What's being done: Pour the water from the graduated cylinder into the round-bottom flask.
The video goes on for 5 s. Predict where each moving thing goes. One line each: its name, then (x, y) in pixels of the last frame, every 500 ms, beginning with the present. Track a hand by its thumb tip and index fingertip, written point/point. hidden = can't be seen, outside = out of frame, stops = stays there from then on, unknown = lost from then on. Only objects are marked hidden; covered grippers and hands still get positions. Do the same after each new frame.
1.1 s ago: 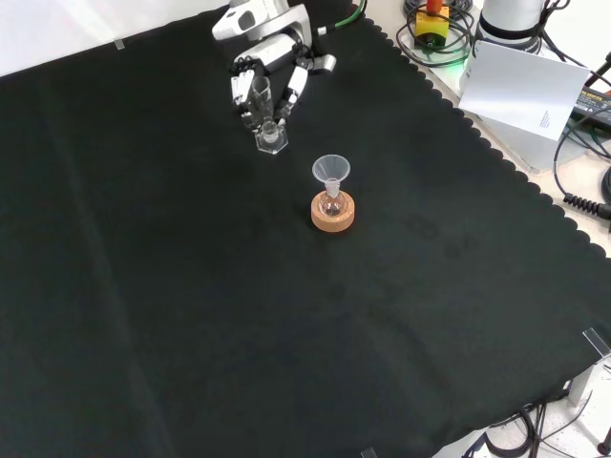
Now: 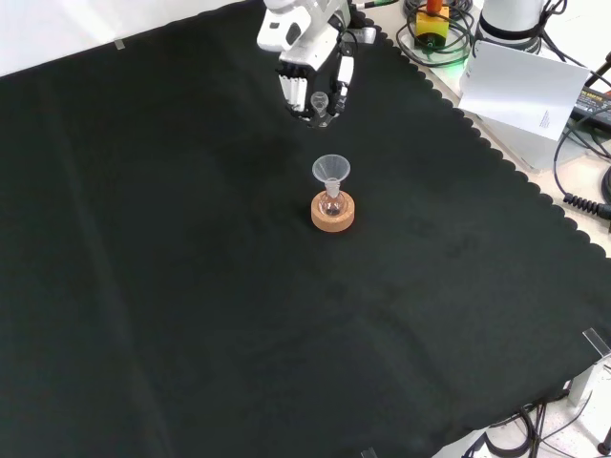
clear graduated cylinder: (320, 109) (323, 112) (327, 115) (330, 118) stops
white five-fingered robot hand: (334, 111)/(309, 115) (338, 114)/(313, 123) (341, 117)/(318, 130) (345, 120)/(322, 137) stops

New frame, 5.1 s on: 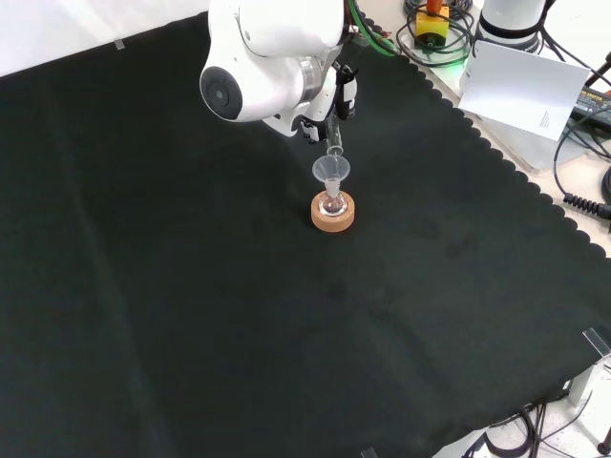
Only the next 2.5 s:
clear graduated cylinder: (331, 120) (332, 120) (332, 119) (331, 118) (328, 114) (325, 109)

